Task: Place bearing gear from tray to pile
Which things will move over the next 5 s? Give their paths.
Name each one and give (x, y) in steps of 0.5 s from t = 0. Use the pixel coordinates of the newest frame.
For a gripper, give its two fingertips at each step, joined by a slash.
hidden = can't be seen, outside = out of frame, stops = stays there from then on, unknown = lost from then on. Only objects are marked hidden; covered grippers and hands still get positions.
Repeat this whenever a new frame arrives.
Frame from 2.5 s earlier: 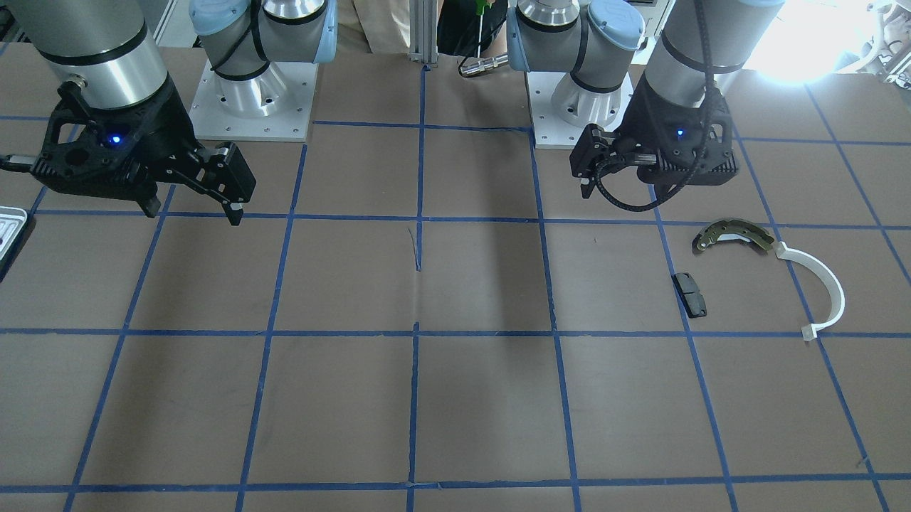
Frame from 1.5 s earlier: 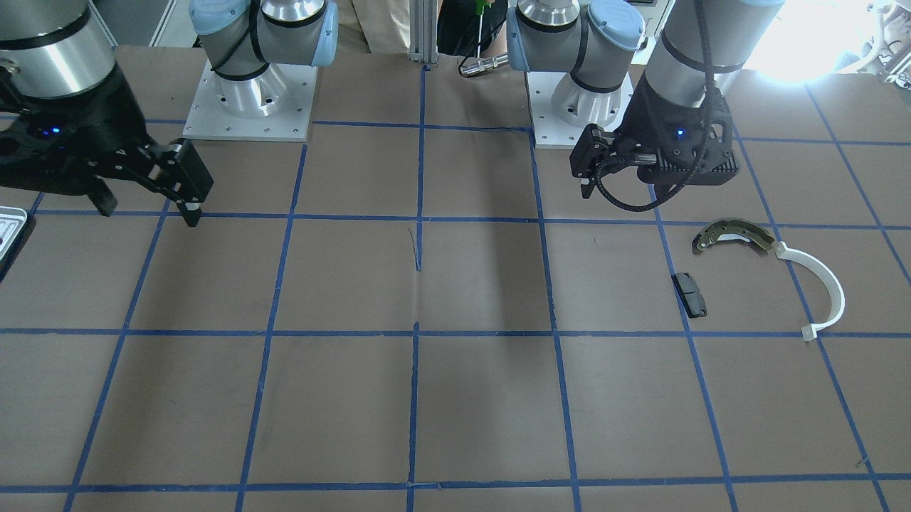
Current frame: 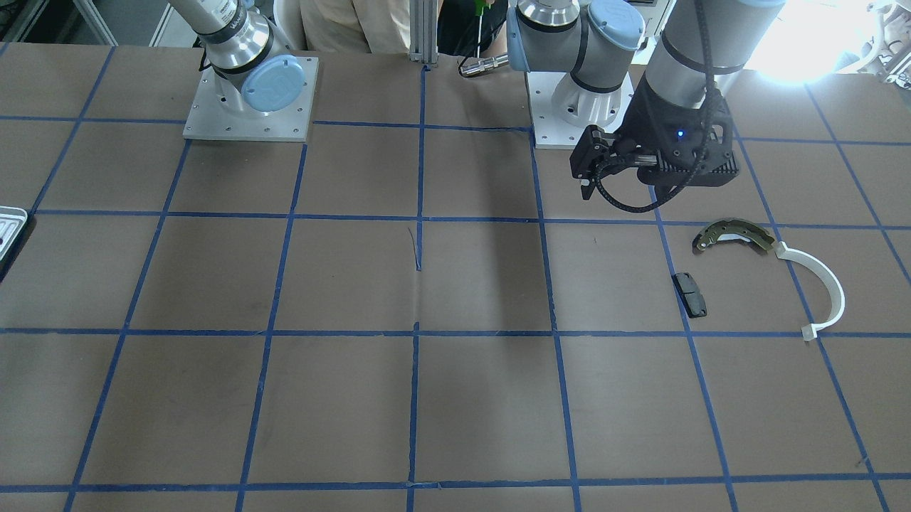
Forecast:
robot's right gripper: outside outside outside outside outside outside (1, 225)/outside (185, 253)/(172, 253) (330, 272)/(318, 271) (414, 290)/(403, 289) (432, 301)/(409, 299)

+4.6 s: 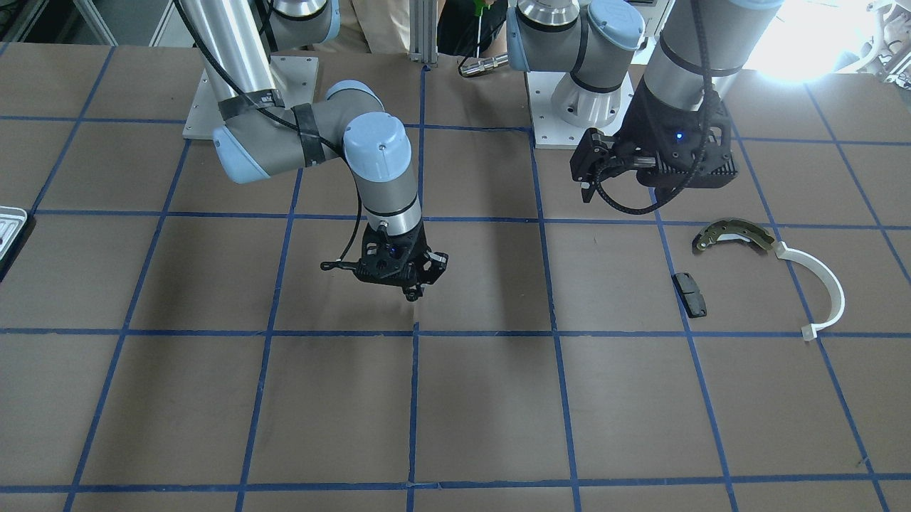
robot's left gripper: (654, 199)/(587, 199) (654, 199)/(587, 198) (653, 200)/(587, 198) (601, 230)/(538, 227) (499, 267)/(441, 262) (460, 295)/(409, 290) (454, 303)/(407, 299) (442, 310)/(414, 308) (441, 313)/(414, 311) (435, 315)/(422, 313) (510, 327)/(497, 326)
robot's right gripper: (423, 296)/(412, 295) (432, 302)/(397, 298) (340, 280)/(283, 278) (160, 237)/(92, 243) (25, 212)/outside outside (1, 233)/outside (1, 240)/outside outside (25, 222)/(6, 228) (175, 228)/(158, 230)

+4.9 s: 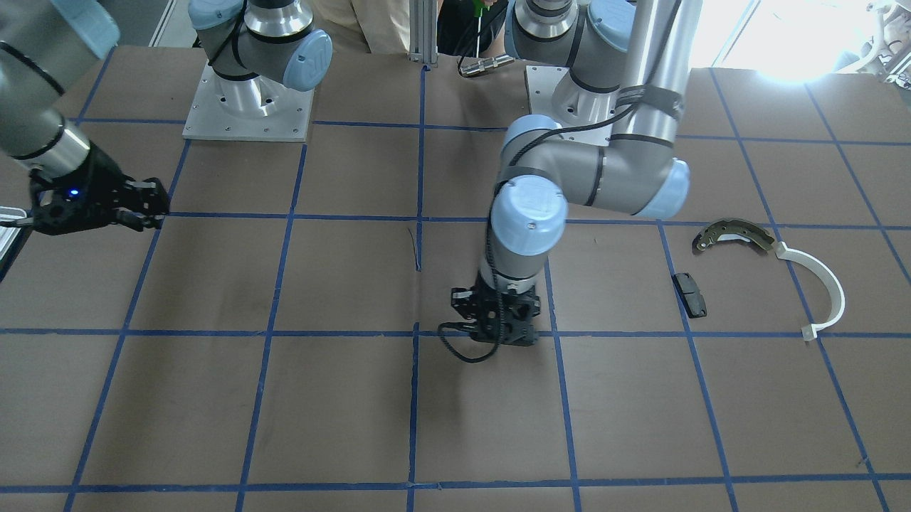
robot's left gripper: (487, 326)/(474, 325) (641, 329)/(628, 326) (735, 318)/(722, 315) (746, 310)/(734, 307) (764, 310)/(727, 300) (701, 319)/(659, 310) (565, 315)/(523, 313) (483, 317)/(438, 319) (455, 326)/(407, 328) (443, 334)/(407, 335) (442, 337)/(429, 337)
robot's right gripper: (149, 225)/(132, 228) (276, 254)/(260, 254) (375, 299)/(359, 297) (425, 328)/(409, 326) (430, 333)/(392, 328) (357, 306)/(291, 299) (273, 209)/(201, 202) (234, 201)/(158, 193) (232, 205)/(154, 198) stops

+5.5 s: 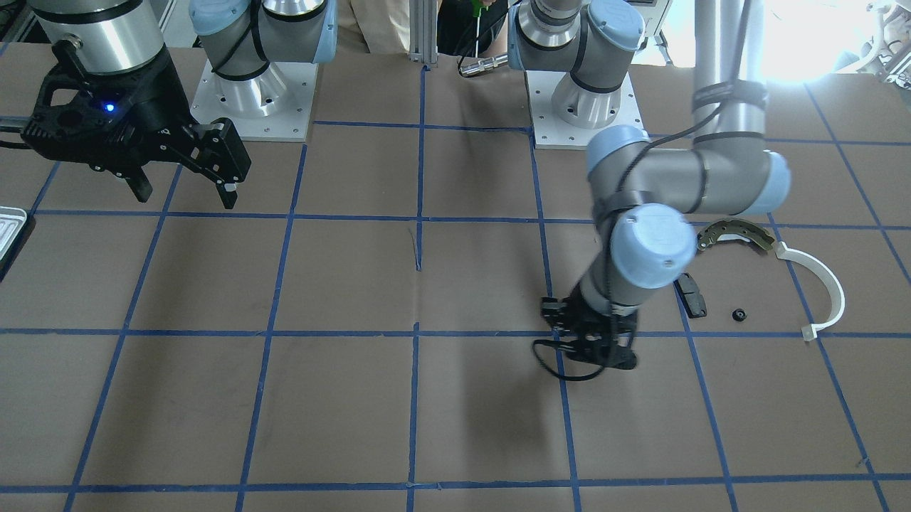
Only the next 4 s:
robot's left gripper: (576, 335)/(563, 332) (741, 312)/(727, 308) (790, 300)/(777, 297) (772, 308)/(760, 305) (770, 318)/(758, 315) (782, 324)/(750, 315) (774, 317)/(727, 305) (689, 269)/(632, 258) (628, 189)/(559, 185)

